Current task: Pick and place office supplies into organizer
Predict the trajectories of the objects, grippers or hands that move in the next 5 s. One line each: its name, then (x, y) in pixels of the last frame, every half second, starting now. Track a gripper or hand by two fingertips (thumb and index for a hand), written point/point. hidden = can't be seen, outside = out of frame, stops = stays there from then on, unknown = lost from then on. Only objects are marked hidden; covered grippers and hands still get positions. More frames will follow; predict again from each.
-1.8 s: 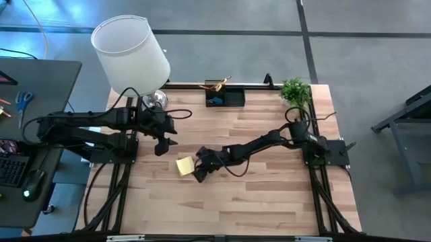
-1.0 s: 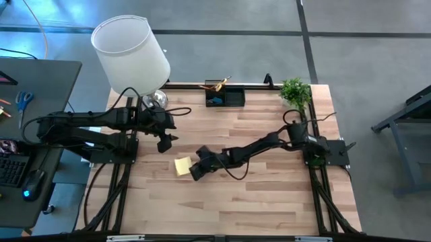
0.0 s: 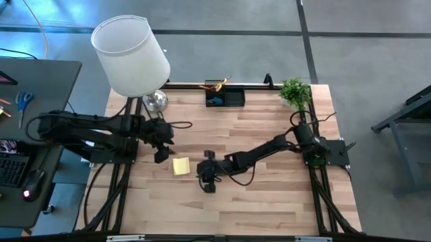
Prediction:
yellow sticky note pad: (181, 166) (181, 166) (182, 166) (185, 169) (188, 170) (189, 171) (189, 172) (192, 175) (195, 178) (199, 173) (203, 167)
robot's left gripper: (173, 144)/(174, 153) (173, 152)/(175, 160) (170, 157)/(175, 165) (177, 163)/(182, 171) (180, 163)/(185, 170) (183, 164)/(187, 171) (182, 165)/(184, 169) (187, 169)/(188, 170) (189, 172)/(189, 172) (189, 173)/(189, 173) (185, 156)/(186, 158)
robot's right gripper: (196, 176)/(196, 171) (198, 169)/(196, 165) (196, 172)/(193, 169) (198, 169)/(195, 166) (197, 173)/(193, 171) (199, 175)/(196, 174) (198, 177)/(194, 176) (197, 178)/(194, 177) (199, 173)/(196, 171) (199, 179)/(198, 178) (207, 168)/(206, 168)

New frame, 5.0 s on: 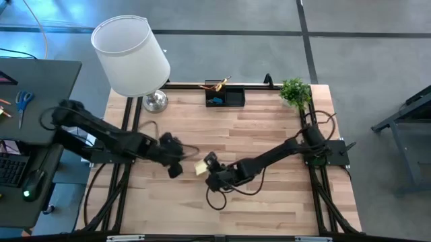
yellow sticky note pad: (203, 167) (220, 127) (236, 91) (236, 92) (235, 94) (236, 96) stops
hand on the right: outside outside outside (267, 239)/(261, 222) (266, 239)/(261, 222) (265, 240)/(262, 226) (265, 240)/(263, 228) (263, 241)/(265, 231) (261, 241)/(266, 237) (256, 240)/(260, 233) (252, 241)/(257, 237)
robot's left gripper: (185, 156)/(186, 158) (183, 147)/(184, 150) (187, 149)/(188, 152) (187, 155)/(187, 158) (188, 155)/(188, 158) (188, 156)/(188, 159) stops
robot's right gripper: (207, 168)/(206, 168) (234, 127)/(234, 126) (239, 96)/(239, 96) (236, 95)/(236, 95) (237, 96)/(237, 96) (240, 101)/(239, 100) (240, 100)/(240, 97) (238, 100)/(238, 97) (237, 99)/(237, 99) (233, 98)/(233, 98) (231, 99)/(231, 99)

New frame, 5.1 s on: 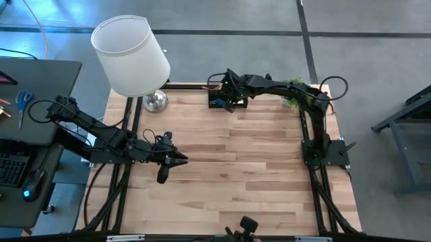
hand on the right: (252, 241)/(257, 239) (261, 241)/(266, 239) outside outside outside outside outside outside outside outside outside
robot's left gripper: (188, 159)/(188, 162) (186, 162)/(186, 165) (185, 160)/(185, 163) (186, 158)/(186, 162) (186, 159)/(186, 162) (186, 159)/(186, 162) (186, 159)/(186, 162) (186, 159)/(186, 162) (185, 162)/(184, 163) (171, 148)/(171, 149) (173, 146)/(173, 146)
robot's right gripper: (231, 97)/(231, 97) (241, 92)/(241, 92) (245, 98)/(245, 98) (232, 113)/(232, 113) (221, 109)/(221, 109) (222, 105)/(222, 105) (221, 107)/(221, 107) (217, 117)/(217, 117) (235, 125)/(235, 125) (257, 122)/(257, 122) (261, 128)/(261, 128)

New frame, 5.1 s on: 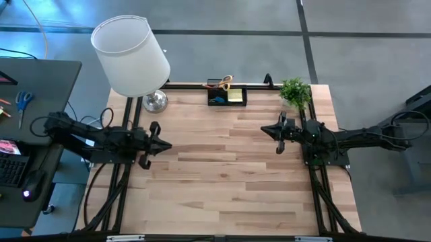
robot's left gripper: (172, 146)/(172, 147) (167, 146)/(166, 147) (168, 142)/(168, 143) (169, 139)/(169, 139) (170, 132)/(170, 133) stops
robot's right gripper: (261, 128)/(261, 128) (260, 130)/(260, 130) (262, 130)/(262, 130) (270, 132)/(270, 132) stops

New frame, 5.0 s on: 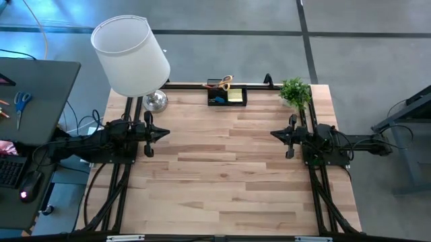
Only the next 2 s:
hand on the left: outside (1, 204)/(13, 192) (5, 199)/(17, 187) (9, 194)/(21, 182) (13, 188)/(25, 177)

